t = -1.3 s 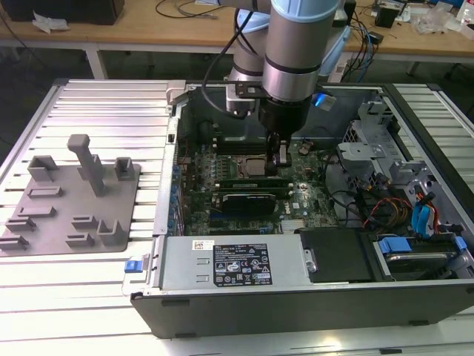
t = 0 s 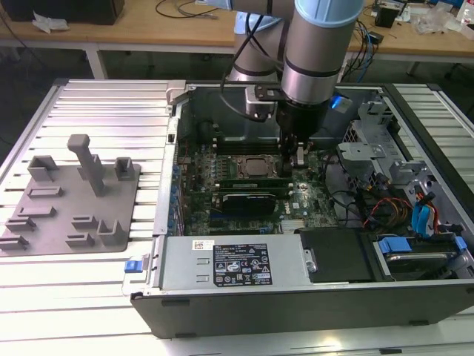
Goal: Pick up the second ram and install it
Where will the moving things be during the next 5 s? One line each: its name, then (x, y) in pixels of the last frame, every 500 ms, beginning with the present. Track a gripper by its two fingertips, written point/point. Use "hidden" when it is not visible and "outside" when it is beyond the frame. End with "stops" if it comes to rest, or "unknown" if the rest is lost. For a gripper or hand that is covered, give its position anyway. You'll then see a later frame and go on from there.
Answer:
gripper: (282, 184)/(282, 184) (284, 185)/(284, 185) (283, 186)/(283, 186) (283, 187)/(283, 187) (283, 188)/(283, 188) (283, 188)/(283, 188) (283, 183)/(283, 183) (274, 184)/(274, 184) (264, 184)/(264, 184) (255, 184)/(255, 184) (241, 184)/(241, 184)

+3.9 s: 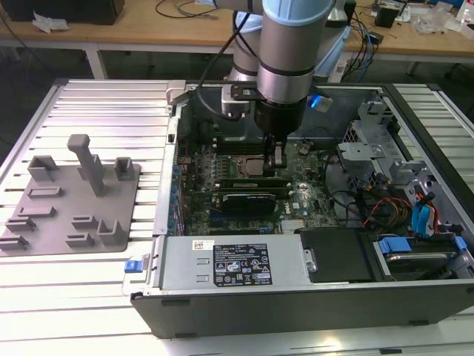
gripper: (265, 184)/(265, 184) (257, 184)/(257, 184) (243, 184)/(243, 184) (239, 184)/(239, 184) (237, 184)/(237, 184) (237, 185)/(237, 185) (237, 188)/(237, 188) (236, 189)/(236, 189) (237, 185)/(237, 185) (240, 182)/(240, 182) (254, 182)/(254, 182)

